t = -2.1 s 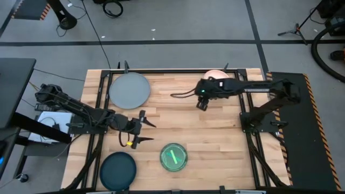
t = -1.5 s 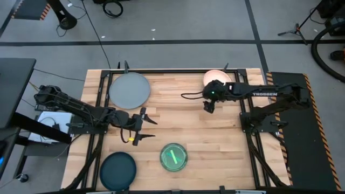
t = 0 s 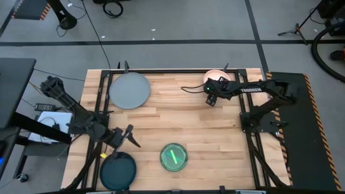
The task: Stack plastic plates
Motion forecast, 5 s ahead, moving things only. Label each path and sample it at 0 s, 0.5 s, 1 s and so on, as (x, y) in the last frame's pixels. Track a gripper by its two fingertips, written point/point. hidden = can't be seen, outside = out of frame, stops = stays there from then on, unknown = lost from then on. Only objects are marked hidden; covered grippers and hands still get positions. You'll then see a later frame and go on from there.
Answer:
pink plate: (217, 82) (217, 82) (218, 82) (218, 81) (217, 80) (201, 89) (195, 97) (189, 104) (188, 106) (188, 107) (186, 112)
robot's left gripper: (141, 148)/(135, 160) (150, 139)/(148, 150) (154, 134)/(154, 144) (154, 135)/(153, 145) (154, 135)/(153, 145) (156, 128)/(156, 139) (161, 124)/(162, 134) (167, 118)/(167, 129) (174, 115)/(174, 126) (187, 111)/(186, 122) (189, 117)/(187, 128)
robot's right gripper: (211, 94)/(216, 87) (211, 95)/(215, 87) (214, 97)/(216, 89) (215, 95)/(217, 90) (214, 95)/(214, 93) (201, 105)/(201, 103) (193, 118)/(193, 116) (193, 121)/(193, 119) (192, 122)/(192, 120) (192, 122)/(192, 120) (193, 129)/(193, 127)

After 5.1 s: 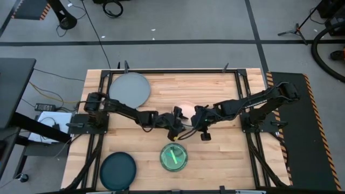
pink plate: (186, 114) (183, 112) (178, 113) (168, 115) (158, 115) (152, 115) (152, 116) (153, 118) (155, 133) (146, 153) (111, 167)
robot's left gripper: (188, 118)/(186, 129) (185, 116)/(185, 119) (179, 121)/(178, 123) (169, 122)/(169, 125) (155, 124)/(155, 127) (154, 114)/(153, 117) (151, 110)/(151, 114) (156, 122)/(156, 127) (154, 136)/(154, 142) (143, 153)/(143, 158) (117, 161)/(120, 164)
robot's right gripper: (192, 130)/(192, 128) (191, 129)/(191, 126) (192, 124)/(192, 114) (192, 121)/(193, 110) (201, 117)/(203, 109) (200, 112)/(202, 106) (201, 114)/(202, 110) (188, 119)/(188, 115) (192, 125)/(192, 122) (195, 129)/(195, 126) (198, 132)/(198, 128)

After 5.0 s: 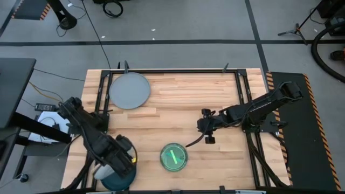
dark teal plate: (118, 171) (118, 172) (118, 174) (119, 176) (119, 177) (120, 177) (119, 177) (116, 176) (114, 176) (112, 177) (110, 174)
robot's left gripper: (117, 161)/(120, 164) (121, 166)/(125, 169) (124, 174)/(128, 176) (124, 174)/(131, 178) (125, 176)/(135, 182) (130, 172)/(139, 178) (129, 173)/(138, 179) (132, 176)/(133, 177) (136, 179)/(137, 180) (125, 176)/(127, 177) (123, 172)/(125, 173)
robot's right gripper: (198, 132)/(198, 128) (203, 141)/(202, 138) (209, 143)/(207, 140) (206, 139)/(205, 136) stops

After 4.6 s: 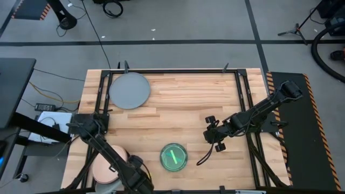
pink plate: (110, 164) (112, 159) (114, 154) (116, 150) (119, 150) (121, 153) (123, 156) (123, 155) (122, 155) (116, 147) (111, 151)
dark teal plate: (112, 177) (111, 172) (116, 167) (121, 163) (125, 160) (128, 160) (129, 163) (129, 162) (129, 161) (121, 152) (115, 158)
robot's left gripper: (124, 174)/(126, 175) (124, 170)/(125, 171) (131, 159)/(135, 163) (139, 153)/(142, 157) (139, 155)/(146, 162) (140, 176)/(150, 182) (142, 179)/(153, 185) (130, 187)/(139, 190) (131, 178)/(137, 180) (123, 167)/(129, 169) (125, 166)/(125, 166)
robot's right gripper: (207, 138)/(206, 135) (207, 138)/(206, 135) (207, 137)/(206, 134) (205, 133)/(204, 130) (202, 132)/(201, 128) (201, 133)/(201, 128) (201, 133)/(200, 128) (203, 135)/(202, 130) (204, 135)/(203, 131) (205, 139)/(204, 134) (206, 138)/(205, 134)

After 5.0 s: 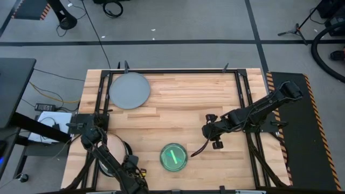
pink plate: (111, 151) (113, 148) (114, 147) (116, 152) (117, 159) (117, 159) (116, 159) (116, 160) (118, 162) (119, 164) (120, 165)
robot's left gripper: (125, 166)/(125, 166) (124, 160)/(125, 160) (122, 163)/(126, 163) (118, 171)/(126, 173) (124, 169)/(133, 171) (127, 166)/(135, 170) (135, 148)/(142, 150) (134, 138)/(140, 141) (111, 145)/(117, 147) (111, 158)/(117, 160) (116, 166)/(122, 169)
robot's right gripper: (206, 138)/(205, 134) (206, 136)/(205, 131) (207, 137)/(206, 132) (206, 142)/(205, 138) (206, 146)/(205, 142) (208, 150)/(207, 146) (205, 150)/(204, 147) (207, 147)/(206, 144) stops

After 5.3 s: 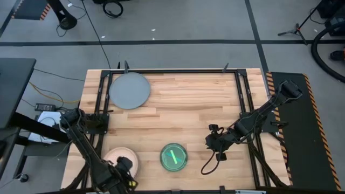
pink plate: (120, 165) (120, 165) (120, 165) (118, 164) (115, 163) stops
robot's left gripper: (122, 175)/(127, 180) (128, 179)/(133, 184) (129, 175)/(134, 180) (130, 167)/(134, 172) (130, 160)/(134, 165) (147, 126)/(150, 131) (149, 104)/(153, 108) (149, 104)/(153, 108) (144, 98)/(150, 101) (141, 96)/(147, 99) (149, 99)/(150, 100)
robot's right gripper: (207, 149)/(206, 145) (207, 151)/(206, 147) (207, 150)/(207, 147) (208, 146)/(208, 142) (208, 145)/(207, 141) (204, 142)/(204, 138) (209, 137)/(209, 134) (209, 149)/(208, 145) (209, 155)/(208, 151) (213, 149)/(212, 145) (212, 151)/(211, 147)

